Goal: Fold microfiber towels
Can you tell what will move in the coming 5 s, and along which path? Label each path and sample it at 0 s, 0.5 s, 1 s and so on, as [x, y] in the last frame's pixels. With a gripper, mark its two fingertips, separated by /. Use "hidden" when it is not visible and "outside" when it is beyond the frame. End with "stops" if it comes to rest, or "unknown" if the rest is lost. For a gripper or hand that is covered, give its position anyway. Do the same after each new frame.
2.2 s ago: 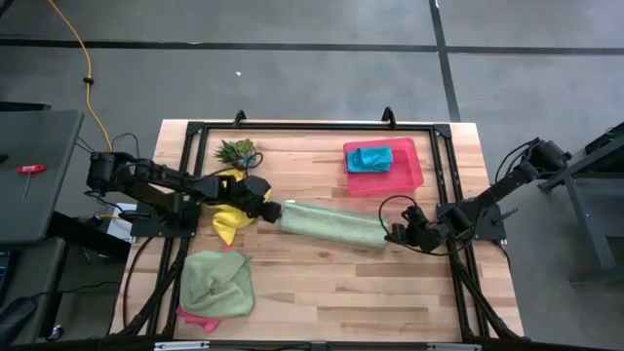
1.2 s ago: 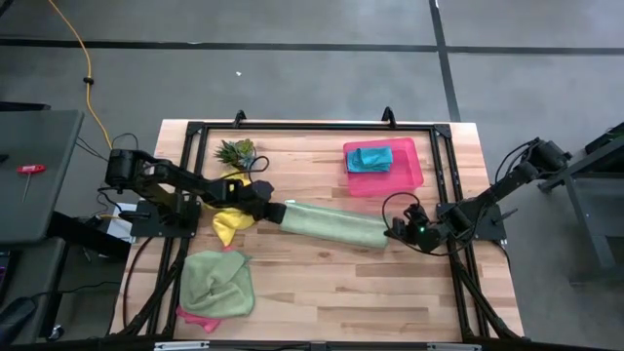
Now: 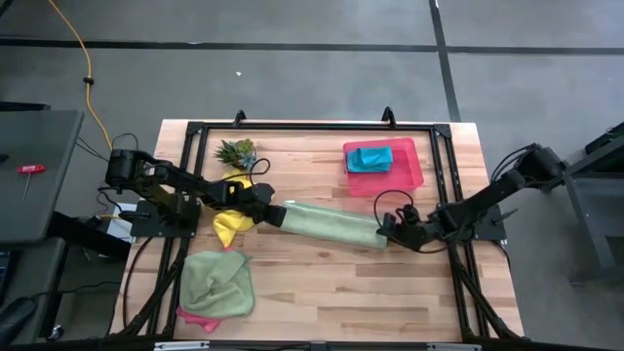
light green microfiber towel: [332, 224] [333, 224] [340, 226] [359, 227] [364, 227] [356, 226] [347, 226] [342, 226] stops
yellow microfiber towel: [236, 208] [236, 208] [246, 209] [251, 210] [260, 212] stops
robot's left gripper: [280, 220]/[280, 220] [280, 220]/[280, 220] [291, 227]/[291, 227] [296, 226]/[296, 226] [310, 228]/[310, 228] stops
robot's right gripper: [376, 232]/[383, 237] [379, 233]/[382, 235] [383, 234]/[383, 234] [404, 228]/[404, 228] [406, 226]/[406, 226] [388, 226]/[388, 226] [360, 224]/[360, 224] [342, 223]/[342, 223] [334, 224]/[334, 224] [327, 221]/[327, 221] [324, 222]/[326, 222]

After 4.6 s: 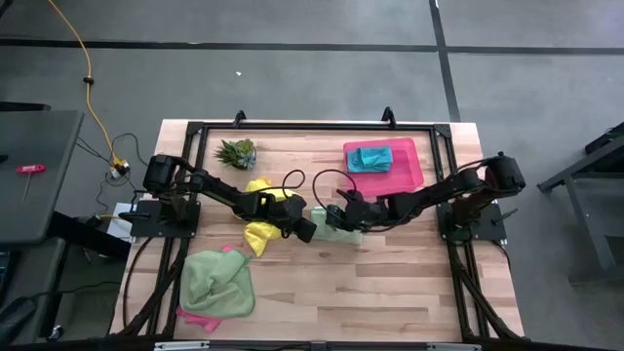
robot's left gripper: [310, 229]/[310, 229] [311, 229]/[311, 229] [310, 226]/[310, 226] [304, 208]/[304, 208] [327, 219]/[327, 219] [323, 228]/[323, 228] [317, 228]/[317, 228] stops
robot's right gripper: [327, 222]/[327, 222] [323, 220]/[326, 221] [324, 206]/[331, 208] [350, 212]/[358, 209] [345, 222]/[346, 221] [347, 227]/[347, 227] [353, 227]/[353, 227] [370, 235]/[373, 234] [360, 229]/[369, 234] [354, 228]/[363, 233] [339, 227]/[347, 232]

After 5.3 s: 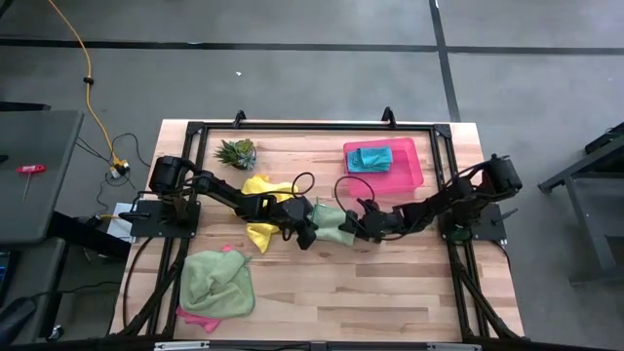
light green microfiber towel: [335, 224] [357, 207] [378, 187] [389, 157] [365, 155] [369, 162] [373, 170] [375, 173] [372, 175] [374, 175] [378, 175]
robot's left gripper: [317, 228]/[317, 228] [316, 224]/[316, 224] [310, 169]/[310, 169] [311, 171]/[311, 171] [310, 169]/[310, 169] stops
robot's right gripper: [339, 229]/[346, 233] [354, 225]/[354, 225] [392, 186]/[392, 186] [404, 163]/[404, 163] [386, 162]/[386, 162] [381, 158]/[381, 158] [383, 175]/[383, 175] [388, 178]/[388, 178] [383, 181]/[383, 181] [382, 180]/[387, 181] [394, 170]/[402, 169]

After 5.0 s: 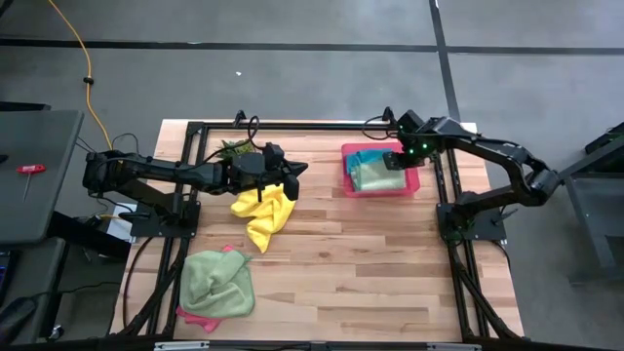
robot's left gripper: [308, 165]/[308, 165] [307, 166]/[307, 166] [306, 167]/[306, 167] [306, 167]/[306, 167] [305, 169]/[305, 169] [305, 169]/[305, 169] [305, 169]/[305, 169] [296, 162]/[296, 162] [267, 217]/[268, 222] [265, 249]/[260, 260] [268, 241]/[262, 250]
robot's right gripper: [394, 170]/[402, 169] [394, 155]/[398, 154] [394, 158]/[394, 158] [394, 166]/[394, 166] [381, 167]/[381, 167] [390, 174]/[390, 174] [393, 167]/[393, 167] [388, 143]/[388, 143] [387, 152]/[387, 152] [383, 158]/[383, 158] [384, 159]/[384, 159]

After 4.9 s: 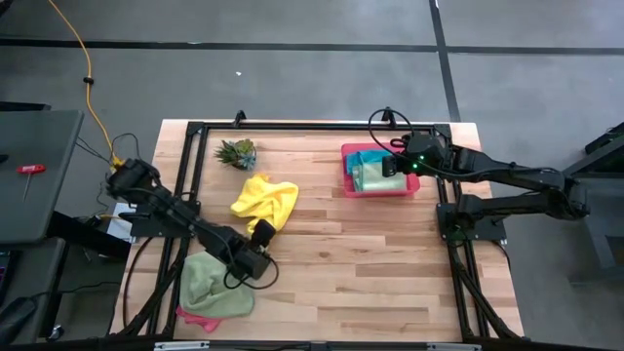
yellow microfiber towel: [265, 210] [265, 210] [269, 213] [286, 227] [304, 225] [305, 228] [302, 230] [307, 233] stops
robot's left gripper: [268, 244]/[261, 252] [270, 240]/[264, 248] [266, 247]/[266, 247] [289, 208]/[289, 209] [299, 171]/[299, 171] [308, 222]/[308, 222] [290, 238]/[290, 238] [308, 240]/[308, 240] [299, 237]/[299, 237] [296, 233]/[296, 233] [296, 233]/[296, 233]
robot's right gripper: [383, 159]/[383, 159] [384, 159]/[384, 159] [384, 159]/[384, 159] [383, 160]/[383, 160] [377, 173]/[377, 173] [363, 197]/[365, 194] [339, 215]/[342, 209] [336, 201]/[338, 195] [347, 230]/[348, 223] [338, 265]/[336, 256] [323, 276]/[322, 267]

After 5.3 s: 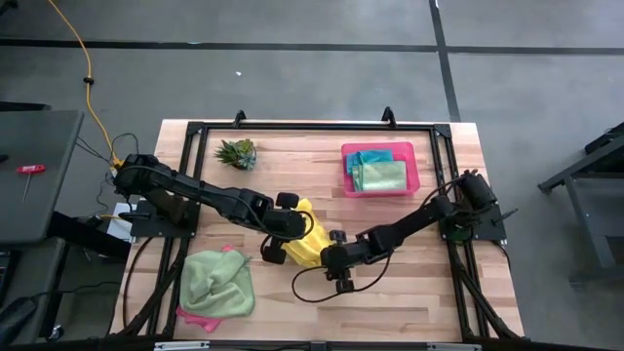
yellow microfiber towel: [307, 237] [307, 237] [307, 236] [311, 224] [315, 206] [317, 191] [313, 207] [310, 210] [306, 213] stops
robot's left gripper: [296, 233]/[296, 233] [297, 233]/[297, 233] [297, 233]/[297, 233] [291, 204]/[291, 205] [280, 166]/[280, 166] [281, 163]/[281, 164] [278, 211]/[278, 211] [271, 220]/[272, 222] [267, 218]/[267, 227] [265, 209]/[262, 218] [261, 209]/[261, 218]
robot's right gripper: [325, 273]/[324, 264] [326, 272]/[325, 263] [328, 268]/[328, 268] [339, 232]/[339, 232] [359, 178]/[359, 178] [360, 168]/[360, 168] [347, 205]/[347, 205] [337, 227]/[337, 227] stops

